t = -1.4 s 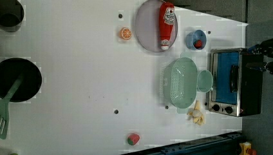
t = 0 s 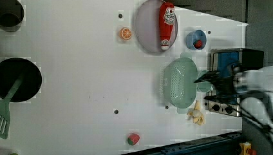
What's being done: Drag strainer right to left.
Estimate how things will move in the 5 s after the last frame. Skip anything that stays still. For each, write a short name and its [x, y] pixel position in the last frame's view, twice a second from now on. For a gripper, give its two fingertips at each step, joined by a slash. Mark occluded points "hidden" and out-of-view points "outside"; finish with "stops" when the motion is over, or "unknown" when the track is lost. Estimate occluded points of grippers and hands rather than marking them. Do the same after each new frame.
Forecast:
green strainer: [180, 83] [180, 83] [180, 83] [176, 82] [165, 80] [156, 83] [146, 82] [132, 79] [120, 77] [113, 79] [106, 82]
black robot gripper: [194, 82]/[204, 98] [181, 78]/[187, 95] [176, 76]/[177, 94] [168, 75]/[168, 93] [156, 73]/[157, 93] [147, 75]/[148, 95] [135, 72]/[136, 93] [119, 69]/[119, 90] [106, 66]/[107, 89] [96, 70]/[97, 92] [87, 73]/[89, 96]

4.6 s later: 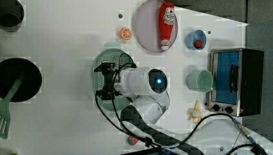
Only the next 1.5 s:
green strainer: [112, 80] [106, 82] stops
black robot gripper: [95, 70]/[96, 93] [88, 73]/[89, 97] [120, 77]/[129, 101] [138, 79]/[152, 103]

